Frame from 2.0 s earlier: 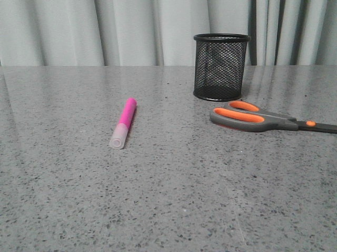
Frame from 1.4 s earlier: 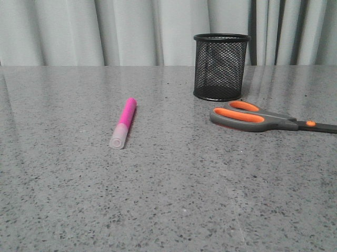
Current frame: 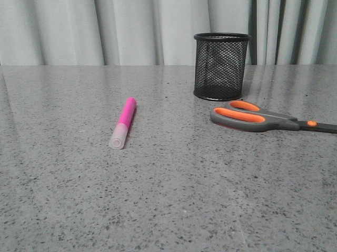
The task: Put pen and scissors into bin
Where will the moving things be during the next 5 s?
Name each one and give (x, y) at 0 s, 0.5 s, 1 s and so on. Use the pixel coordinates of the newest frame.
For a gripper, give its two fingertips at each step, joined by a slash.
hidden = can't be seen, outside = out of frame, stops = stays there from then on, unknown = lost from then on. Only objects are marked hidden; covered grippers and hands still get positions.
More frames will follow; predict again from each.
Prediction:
pink pen with clear cap: (124, 123) (124, 123) (124, 123) (124, 123) (124, 123) (124, 123) (123, 122) (116, 119) hidden (226, 13) (227, 17)
robot's left gripper: outside outside outside outside (107, 48)/(130, 44) (122, 105)/(144, 109) (122, 110)/(143, 114) (139, 108)/(143, 109) outside outside outside

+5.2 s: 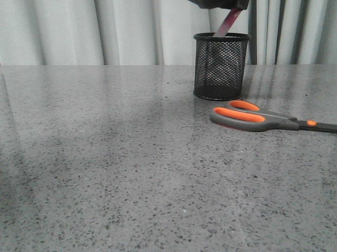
pink pen with clear cap: (229, 21) (225, 34) (221, 48) (218, 58) stops
grey and orange scissors: (272, 119) (272, 119) (272, 119) (272, 119) (272, 118) (273, 118) (272, 118) (271, 109) (281, 13) (254, 5) (232, 15)
robot's right gripper: outside outside outside (315, 64)/(334, 55) (300, 129)/(307, 114) (295, 133)/(301, 117) (299, 132)/(302, 124) (298, 130)/(300, 124) outside outside outside

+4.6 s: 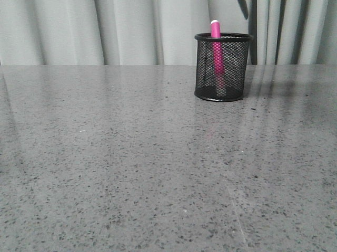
grey and orange scissors: (242, 5) (230, 18) (222, 30) (221, 38) (221, 40) stops
robot's right gripper: outside outside (221, 23)/(232, 23) (224, 31)/(235, 30) (226, 9)/(245, 7) outside outside stops

